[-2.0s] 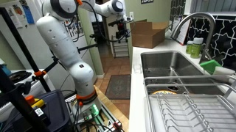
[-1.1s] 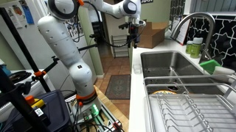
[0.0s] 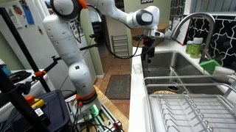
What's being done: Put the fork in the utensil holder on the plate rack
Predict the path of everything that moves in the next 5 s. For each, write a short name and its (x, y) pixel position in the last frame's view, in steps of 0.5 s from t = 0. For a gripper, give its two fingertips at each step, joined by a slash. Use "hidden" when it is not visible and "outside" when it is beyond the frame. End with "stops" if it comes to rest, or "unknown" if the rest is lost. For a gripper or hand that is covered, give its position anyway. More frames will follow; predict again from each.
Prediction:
gripper: (149, 63)/(144, 60) (156, 74)/(150, 70) (158, 83)/(152, 79) (158, 91)/(151, 87) (158, 98)/(151, 93) (160, 101)/(153, 97) (158, 102)/(156, 101) (159, 100)/(157, 99) (161, 93)/(159, 92) (162, 82)/(160, 81) (161, 68)/(159, 67)

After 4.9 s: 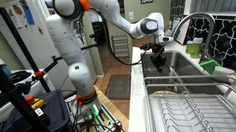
gripper: (161, 72)/(159, 72) (161, 58)/(160, 57) (160, 54)/(159, 54) (157, 65)/(155, 62) (157, 68)/(156, 64) (156, 77)/(158, 72) (156, 87)/(162, 82) (157, 91)/(163, 86) (158, 94)/(164, 89) (160, 95)/(164, 92) (162, 94)/(164, 92)

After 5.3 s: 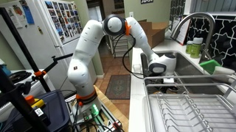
black-handled serving fork: (165, 94) (165, 94) (166, 93) (167, 91) (169, 85) (172, 79) (175, 73) (178, 68) (180, 66) (180, 66) (183, 64)
gripper: (163, 94)/(164, 93) (162, 94)/(164, 93) (159, 93)/(160, 92) (158, 91)/(160, 90) (164, 86)/(165, 85) (167, 79)/(168, 78) (168, 73)/(170, 72) (171, 67)/(172, 66) (171, 67)/(172, 66) (171, 67)/(172, 66) (172, 64)/(174, 63)

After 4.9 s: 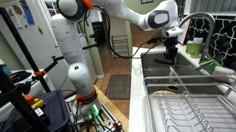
black-handled serving fork: (181, 65) (199, 59) (214, 57) (224, 60) (231, 72) (234, 81) hidden hidden hidden hidden hidden
gripper: (172, 65)/(173, 64) (185, 57)/(186, 55) (215, 60)/(216, 59) (218, 61)/(220, 61) outside outside outside outside outside outside outside

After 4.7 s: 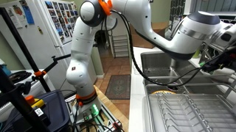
gripper: outside outside outside outside outside outside outside outside (225, 74)/outside (213, 64)/(232, 60) (205, 62)/(226, 59)

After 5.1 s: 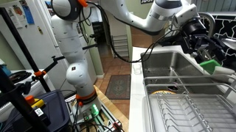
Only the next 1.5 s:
gripper: (203, 62)/(224, 60) (195, 52)/(209, 50) (195, 36)/(199, 34) (191, 27)/(189, 27)

